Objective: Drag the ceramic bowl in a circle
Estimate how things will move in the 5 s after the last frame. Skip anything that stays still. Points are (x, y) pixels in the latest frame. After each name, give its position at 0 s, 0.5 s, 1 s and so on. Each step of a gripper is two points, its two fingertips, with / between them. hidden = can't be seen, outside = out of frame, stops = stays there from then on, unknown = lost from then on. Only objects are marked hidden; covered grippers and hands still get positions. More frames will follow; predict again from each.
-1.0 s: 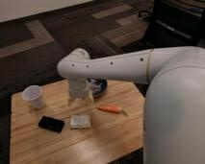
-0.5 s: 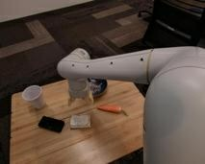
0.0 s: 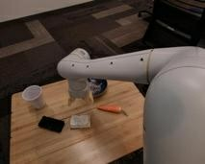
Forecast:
robot's right gripper: (72, 108)/(92, 106) (72, 108)/(92, 106) (72, 108)/(92, 106) (72, 108)/(92, 106) (72, 108)/(92, 106) (72, 108)/(92, 106) (72, 108)/(92, 106) (72, 108)/(92, 106) (73, 107)/(93, 105) (76, 102)/(96, 99) (78, 99)/(96, 95)

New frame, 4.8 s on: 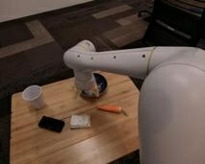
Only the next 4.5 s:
robot's right gripper: (78, 100)/(96, 96) (77, 98)/(95, 93) (73, 94)/(89, 87) (70, 88)/(85, 81) (73, 82)/(87, 75) (86, 77)/(99, 69) (100, 80)/(115, 74) (96, 92)/(113, 86) (77, 100)/(94, 91) (64, 97)/(78, 86)

